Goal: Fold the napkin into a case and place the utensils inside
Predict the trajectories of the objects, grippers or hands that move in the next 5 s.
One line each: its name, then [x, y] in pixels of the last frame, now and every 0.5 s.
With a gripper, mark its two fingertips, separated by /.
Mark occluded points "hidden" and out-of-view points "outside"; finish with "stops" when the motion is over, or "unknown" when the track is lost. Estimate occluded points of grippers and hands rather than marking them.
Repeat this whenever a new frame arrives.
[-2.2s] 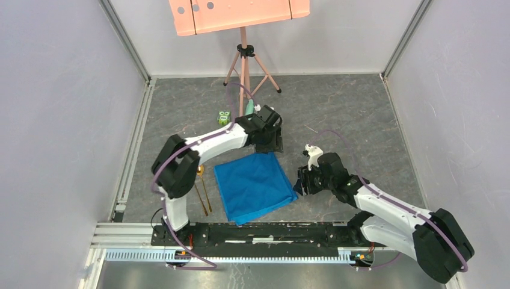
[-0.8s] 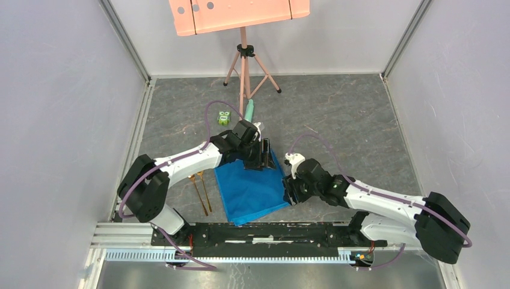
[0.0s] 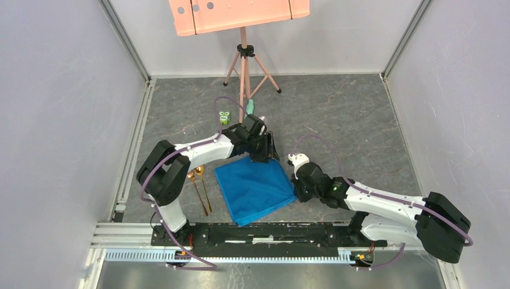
blue napkin: [255, 188] [259, 182] [265, 180] [268, 180] [268, 180] [269, 180] [270, 179] stops
robot's left gripper: [269, 161]/[278, 159] [271, 151]/[277, 149] [275, 146]/[285, 143] [245, 146]/[252, 143] [240, 160]/[244, 158] [232, 165]/[235, 163] [232, 164]/[237, 161] [233, 164]/[239, 161] [235, 164]/[243, 159] [239, 167]/[248, 162] [239, 166]/[248, 161]
robot's right gripper: [295, 192]/[295, 192] [297, 194]/[297, 194] [306, 188]/[309, 187] [275, 155]/[280, 154] [276, 145]/[276, 145] [280, 146]/[280, 146] [277, 145]/[279, 144] [285, 172]/[287, 171] [293, 186]/[296, 184] [302, 184]/[313, 180] [305, 193]/[315, 189]

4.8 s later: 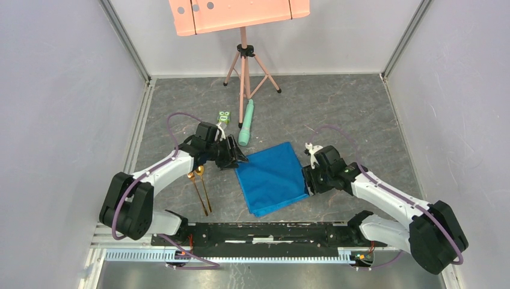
robot's left gripper: [239, 165]/[248, 161] [239, 166]/[248, 161] [238, 167]/[247, 163] [240, 164]/[250, 160] [219, 151]/[233, 145] [204, 159]/[220, 151] [204, 163]/[220, 155] [206, 165]/[222, 156] [222, 176]/[237, 168] [238, 182]/[247, 169] [243, 176]/[249, 168]
robot's right gripper: [305, 191]/[316, 187] [312, 189]/[313, 189] [310, 188]/[316, 185] [318, 185]/[323, 184] [284, 188]/[297, 178] [258, 218]/[267, 209] [261, 217]/[270, 209] [264, 213]/[266, 211] [268, 207]/[268, 207] [269, 201]/[269, 201] [270, 200]/[270, 200]

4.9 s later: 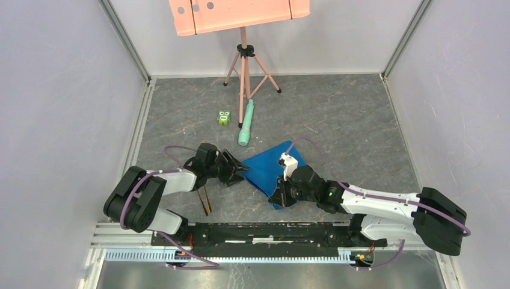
blue napkin: [280, 174] [279, 175] [267, 179] [270, 178] [273, 178] stops
robot's left gripper: [243, 177]/[249, 169] [244, 170]/[244, 170] [233, 173]/[233, 173] [241, 169]/[241, 169] [249, 164]/[249, 164] [250, 160]/[250, 160] [251, 160]/[251, 160] [251, 159]/[251, 159] [251, 160]/[251, 160] [251, 161]/[251, 161] [246, 161]/[256, 157]
robot's right gripper: [269, 199]/[269, 199] [269, 202]/[269, 202] [264, 211]/[264, 211] [274, 207]/[274, 207] [279, 204]/[279, 204] [277, 201]/[285, 194] [266, 186]/[277, 177] [262, 182]/[270, 176] [262, 183]/[267, 179] [261, 181]/[262, 181] [265, 177]/[265, 177]

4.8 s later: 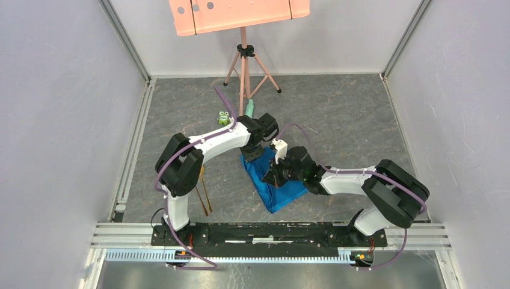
robot's left gripper: [249, 161]/[254, 159] [248, 159]/[262, 155] [245, 159]/[247, 159] [255, 159]/[255, 159] [257, 161]/[257, 161] [257, 161]/[257, 161] [257, 160]/[257, 160] [258, 160]/[258, 160] [259, 159]/[259, 159] [261, 161]/[261, 161] [266, 157]/[266, 157]
robot's right gripper: [263, 179]/[263, 179] [270, 174]/[270, 174] [275, 176]/[275, 176] [275, 176]/[275, 176] [276, 178]/[277, 178] [264, 169]/[269, 164] [254, 178]/[257, 174] [265, 195]/[268, 190] [277, 208]/[280, 203] [280, 207]/[284, 202] [282, 200]/[287, 195]

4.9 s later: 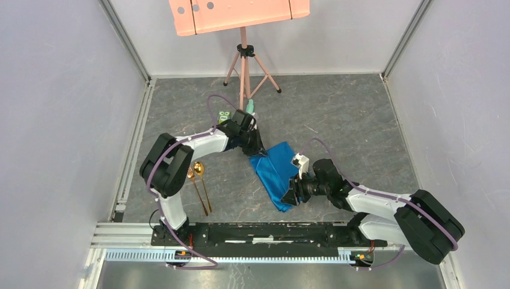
robot's left gripper: [267, 155]/[267, 155] [264, 156]/[264, 156] [265, 155]/[269, 154] [263, 154]/[270, 152] [252, 171]/[261, 169] [252, 172]/[261, 170] [254, 172]/[262, 171] [260, 165]/[264, 164] [264, 156]/[266, 156] stops
robot's right gripper: [281, 200]/[286, 195] [285, 190]/[289, 187] [287, 183]/[292, 180] [284, 193]/[286, 192] [277, 183]/[288, 177] [274, 202]/[285, 197] [273, 204]/[283, 201] [280, 195]/[280, 195] [290, 189]/[290, 189] [292, 194]/[292, 194] [284, 183]/[292, 179]

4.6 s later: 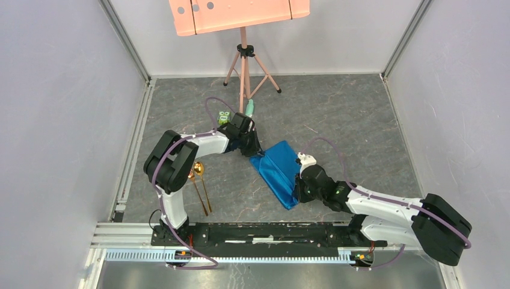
robot's left gripper: [264, 155]/[264, 155] [264, 154]/[264, 154] [264, 154]/[264, 154] [265, 153]/[265, 153] [266, 154]/[271, 153] [260, 158]/[265, 157] [249, 167]/[255, 167] [248, 165]/[262, 166] [294, 190]/[311, 196] [294, 198]/[305, 202] [295, 200]/[301, 202]
robot's right gripper: [293, 193]/[293, 193] [270, 182]/[278, 177] [257, 185]/[261, 181] [275, 207]/[278, 203] [281, 190]/[288, 184] [296, 180]/[301, 178] [279, 198]/[283, 196] [301, 162]/[318, 160] [328, 160]/[346, 165] [326, 165]/[343, 167] [323, 167]/[339, 169]

